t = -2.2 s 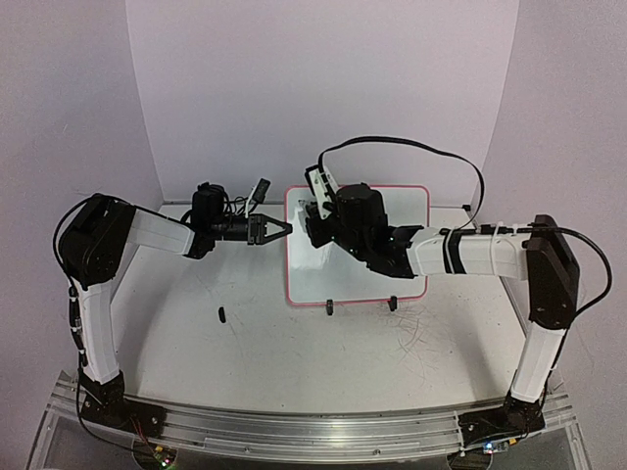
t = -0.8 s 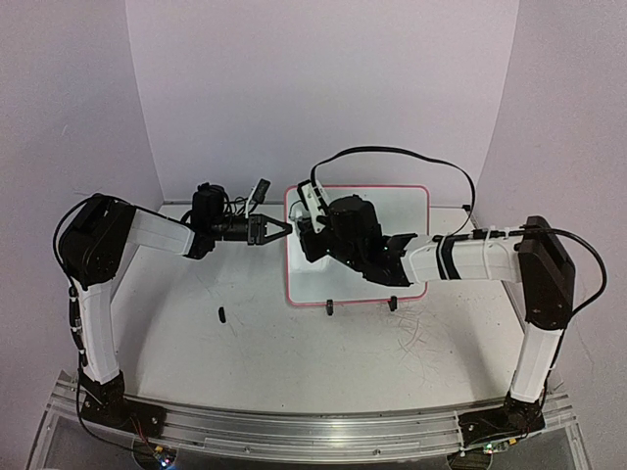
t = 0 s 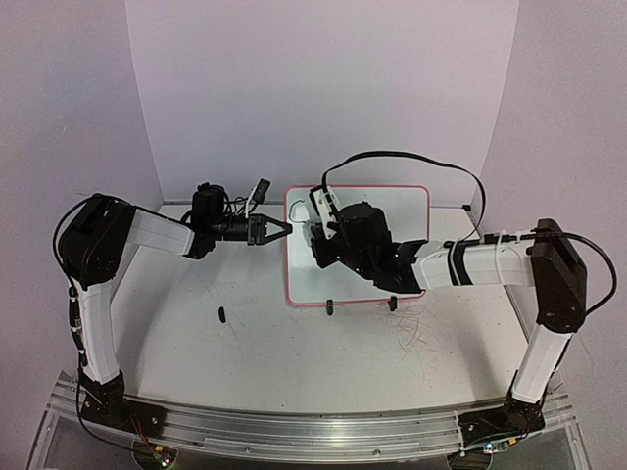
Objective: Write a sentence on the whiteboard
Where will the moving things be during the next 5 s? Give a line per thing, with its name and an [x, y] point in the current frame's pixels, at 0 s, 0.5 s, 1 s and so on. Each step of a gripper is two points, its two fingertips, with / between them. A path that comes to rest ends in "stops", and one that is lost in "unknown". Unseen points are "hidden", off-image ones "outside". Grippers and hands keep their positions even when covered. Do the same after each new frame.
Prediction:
whiteboard marker: [315, 226] [323, 221] [324, 216] [323, 214] [321, 214] [318, 217] [317, 222] [318, 226] [323, 225] [324, 223] [326, 221]
right gripper: [311, 228]/[315, 224] [320, 223]/[324, 219] [321, 218]/[325, 214] [320, 216]/[324, 212] [318, 216]/[322, 212] [315, 218]/[319, 214] [313, 223]/[317, 219] [315, 228]/[319, 224] [320, 227]/[324, 223] [321, 224]/[325, 220] [323, 222]/[327, 218]

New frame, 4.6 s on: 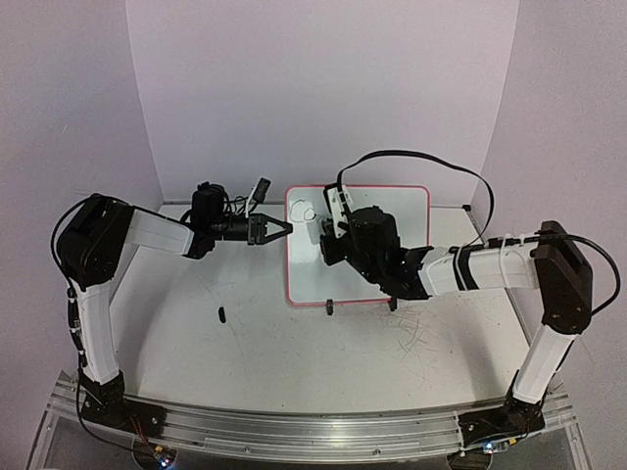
whiteboard marker: [324, 222] [327, 220] [329, 219] [330, 216] [330, 213] [330, 213] [329, 217] [329, 224] [333, 223] [335, 221] [336, 216]
right gripper: [321, 223]/[325, 219] [324, 222]/[328, 218] [326, 221]/[330, 217] [327, 218]/[331, 214] [327, 215]/[331, 211] [327, 215]/[331, 211] [326, 219]/[330, 215] [326, 226]/[330, 222] [330, 225]/[334, 221] [332, 223]/[336, 220] [333, 218]/[337, 214]

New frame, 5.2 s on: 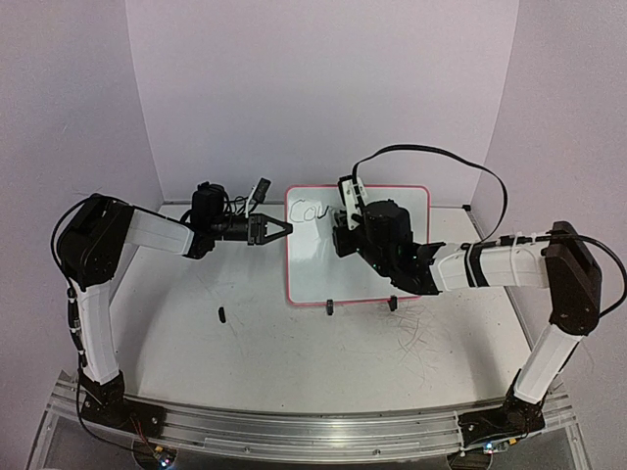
whiteboard marker: [337, 213] [337, 215] [337, 221] [343, 225] [346, 210] [351, 208] [350, 213] [346, 218] [346, 214] stops
right gripper: [334, 215]/[338, 211] [334, 217]/[338, 213] [334, 222]/[338, 218] [340, 227]/[344, 223] [342, 211]/[347, 207] [348, 209]/[352, 205] [347, 214]/[351, 210] [343, 219]/[347, 215] [343, 215]/[347, 211] stops

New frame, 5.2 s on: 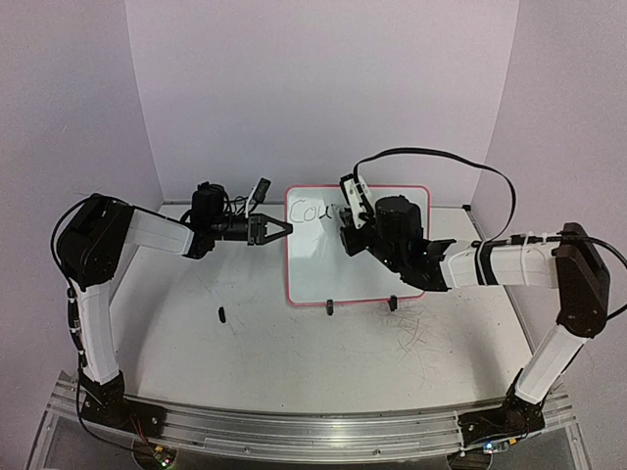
whiteboard marker: [343, 212] [344, 212] [344, 216] [346, 225] [347, 224] [349, 219] [353, 215] [359, 216] [356, 217] stops
right gripper: [340, 213]/[344, 210] [341, 213]/[345, 210] [341, 217]/[345, 213] [343, 227]/[347, 223] [344, 225]/[348, 221] [346, 220]/[350, 216] [350, 217]/[354, 213] [356, 217]/[360, 213] [353, 219]/[357, 215] stops

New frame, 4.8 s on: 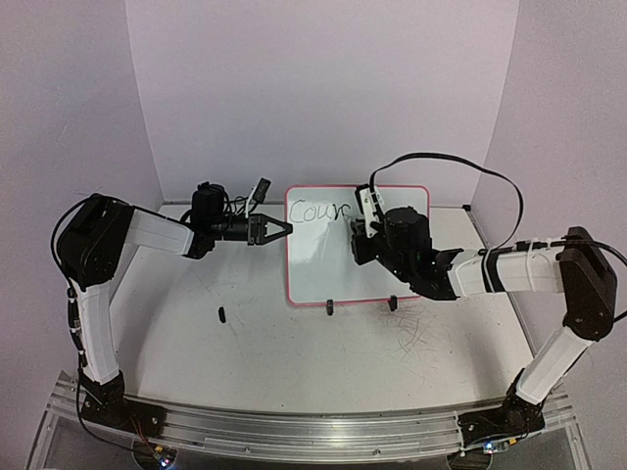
whiteboard marker: [354, 222] [358, 220] [360, 213] [360, 220] [366, 216] stops
right gripper: [351, 224]/[355, 220] [355, 222]/[359, 218] [357, 215]/[361, 211] [357, 222]/[361, 218] [363, 217]/[367, 213] stops

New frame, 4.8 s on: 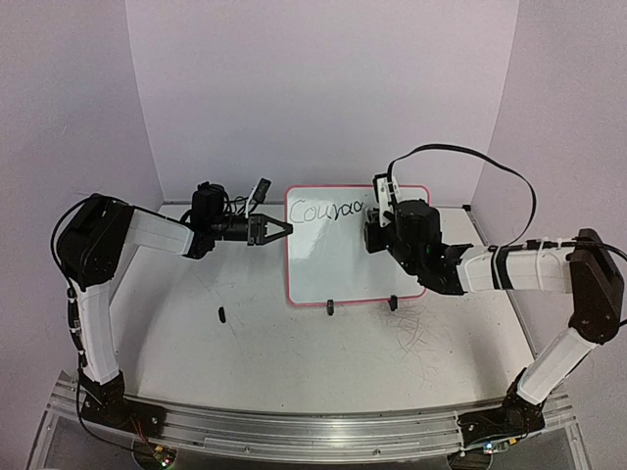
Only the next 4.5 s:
whiteboard marker: [369, 211] [365, 221] [361, 231] [370, 222] [373, 218] [373, 215] [376, 214] stops
right gripper: [366, 212]/[371, 209] [362, 222]/[367, 218] [358, 232]/[362, 228] [368, 223]/[372, 220] [370, 219]/[375, 215] [370, 216]/[375, 212] [374, 215]/[379, 212] [372, 216]/[377, 212] [373, 215]/[378, 212] [377, 214]/[382, 211]

